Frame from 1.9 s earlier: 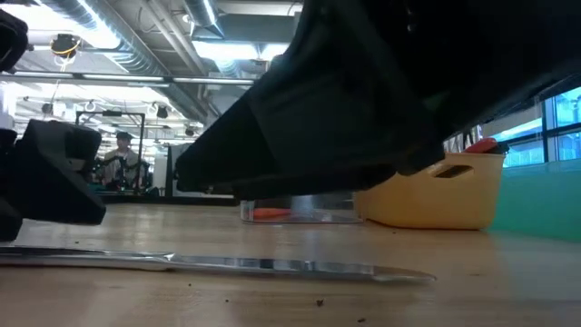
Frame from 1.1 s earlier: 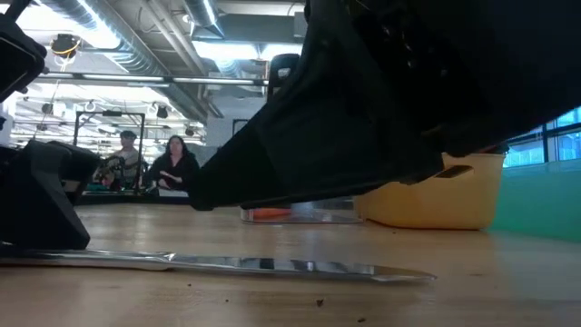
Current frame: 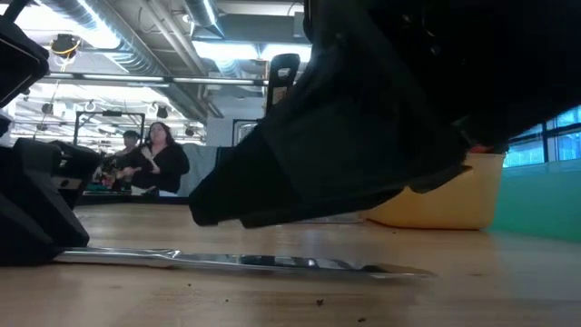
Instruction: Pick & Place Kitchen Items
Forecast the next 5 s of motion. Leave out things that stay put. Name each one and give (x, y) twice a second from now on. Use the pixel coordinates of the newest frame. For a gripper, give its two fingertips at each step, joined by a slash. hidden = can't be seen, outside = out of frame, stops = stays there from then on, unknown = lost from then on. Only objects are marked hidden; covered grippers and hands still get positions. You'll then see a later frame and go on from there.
silver table knife: (212, 262) (212, 259) (212, 256) (224, 238) (241, 215) (241, 218) (239, 239) (231, 243) hidden hidden hidden
left gripper: (60, 253)/(85, 242) (65, 252)/(91, 239) (70, 251)/(96, 236) (88, 239)/(113, 223) (103, 218)/(125, 203) (105, 217)/(126, 201) (97, 186)/(106, 170) (75, 75)/(77, 69) (53, 71)/(54, 64) (36, 78)/(39, 70) (67, 40)/(64, 29)
right gripper: (196, 215)/(247, 223) (192, 223)/(245, 230) (188, 231)/(242, 238) (186, 232)/(243, 243) (191, 228)/(243, 247) (208, 239)/(231, 249) (205, 254)/(217, 259) (192, 263)/(205, 271) outside outside outside

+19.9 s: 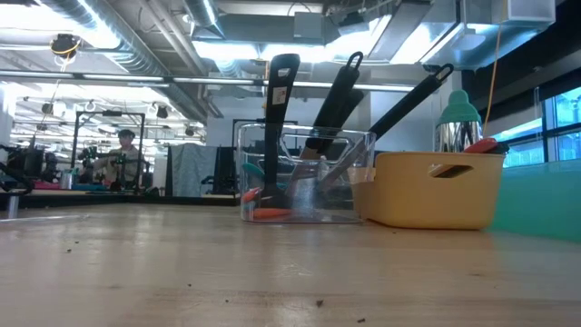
silver table knife: hidden hidden hidden hidden hidden (329, 18) (438, 44) (470, 90) (449, 114) (442, 128) (444, 144)
clear plastic bin of utensils: (305, 174) (305, 174) (305, 174) (305, 174) (305, 174) (305, 174) (305, 174) (305, 174) (300, 174) (288, 175) (281, 175)
right gripper: outside outside outside outside outside (328, 22)/(333, 24) (424, 57)/(430, 58) (453, 119)/(459, 121) (434, 144)/(441, 144) (424, 156)/(433, 157) (417, 158)/(433, 159)

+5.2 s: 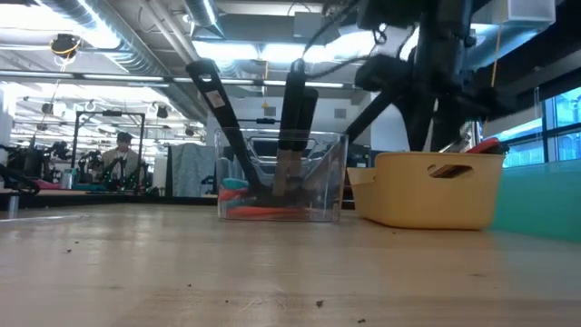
silver table knife: (447, 151) (447, 157) (447, 164) (447, 169) stops
left gripper: outside outside outside outside outside outside outside outside (3, 219)/(11, 213) (15, 227)/(27, 221) (22, 228)/(35, 223)

